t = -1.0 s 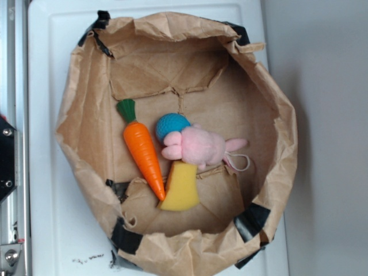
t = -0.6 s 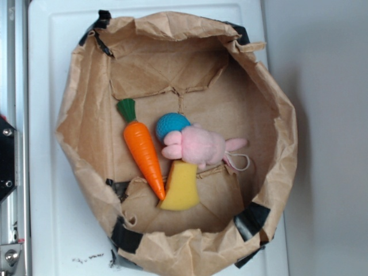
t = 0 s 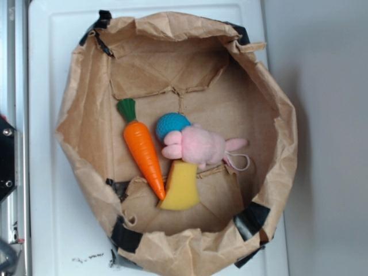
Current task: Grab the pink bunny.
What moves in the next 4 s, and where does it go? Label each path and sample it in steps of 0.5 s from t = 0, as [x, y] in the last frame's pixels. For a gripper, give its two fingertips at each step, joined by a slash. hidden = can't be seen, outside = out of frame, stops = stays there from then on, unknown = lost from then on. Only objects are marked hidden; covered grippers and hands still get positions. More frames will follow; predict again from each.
pink plush bunny: [200, 147] [200, 147] [200, 147] [200, 147] [200, 147] [200, 147] [198, 148] [195, 152] [178, 139]
yellow sponge: [181, 187] [181, 187] [181, 187] [181, 187] [181, 187] [181, 187] [180, 190] [179, 198] [184, 194]
black robot gripper: outside outside outside [187, 98]/[187, 164] [193, 102]/[193, 166] [206, 113]/[206, 170] [206, 124]/[206, 169] [204, 138]/[204, 164] [187, 125]/[187, 150]

